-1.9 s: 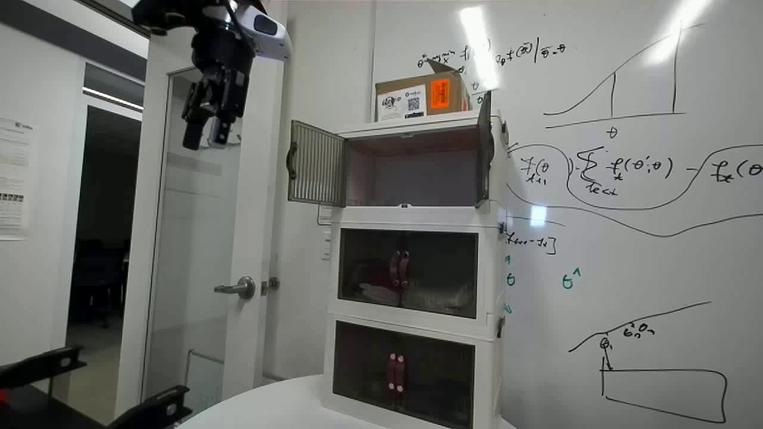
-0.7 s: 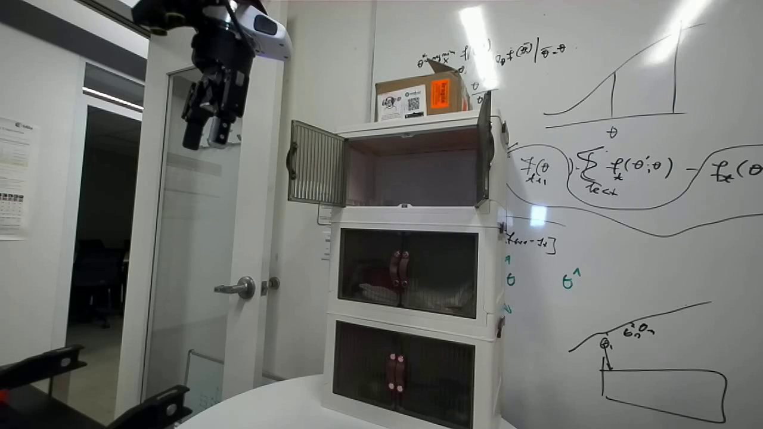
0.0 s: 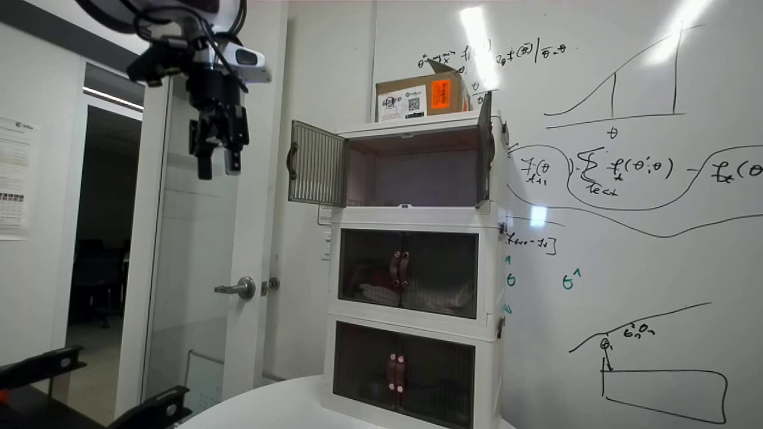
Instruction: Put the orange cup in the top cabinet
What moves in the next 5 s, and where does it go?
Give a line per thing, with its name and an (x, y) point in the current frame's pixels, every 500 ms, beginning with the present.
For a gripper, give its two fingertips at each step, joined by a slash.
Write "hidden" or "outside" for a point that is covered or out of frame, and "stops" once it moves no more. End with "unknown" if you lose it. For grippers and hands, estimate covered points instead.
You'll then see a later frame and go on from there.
gripper: (234, 175)/(208, 181) (275, 229)/(245, 235) (300, 260)/(269, 264) (305, 267)/(271, 272) (337, 315)/(303, 315) (351, 373)/(319, 364) (361, 410)/(329, 399) (380, 425)/(347, 415) outside outside outside

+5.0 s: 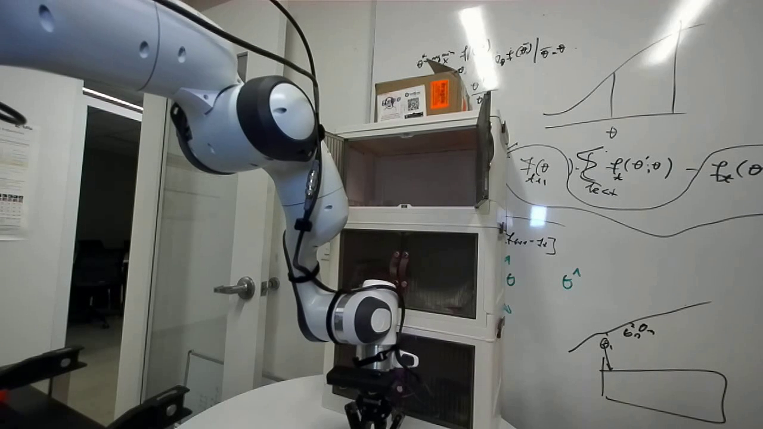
orange cup: hidden (399, 427) (408, 369) (418, 306) (428, 244) (415, 209) (397, 195) (387, 190) (382, 189) (383, 195) (382, 199)
green toy: hidden hidden hidden hidden (428, 228) (413, 194) (393, 184) (383, 182) (378, 184) (382, 197) (382, 202)
gripper: outside outside (375, 379)/(373, 380) (383, 325)/(381, 326) (413, 245)/(410, 246) (399, 205)/(396, 206) (382, 192)/(379, 192) (366, 186)/(363, 186) (370, 189)/(368, 189) (373, 203)/(372, 203) (375, 202)/(368, 203)

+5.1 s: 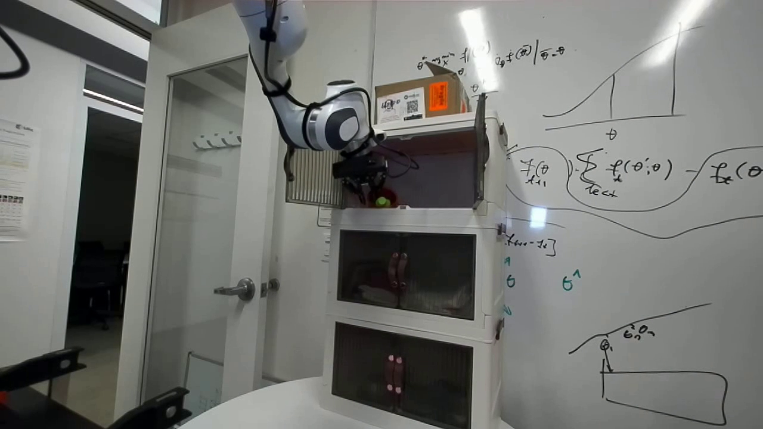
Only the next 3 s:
green toy: (381, 203) (389, 203) (396, 199) (397, 195) (372, 194) stops
gripper: (376, 201)/(366, 203) (385, 197)/(362, 202) (385, 193)/(377, 197) (380, 192)/(377, 195) (373, 197)/(355, 205) (401, 163)/(371, 169) (433, 164)/(396, 170)

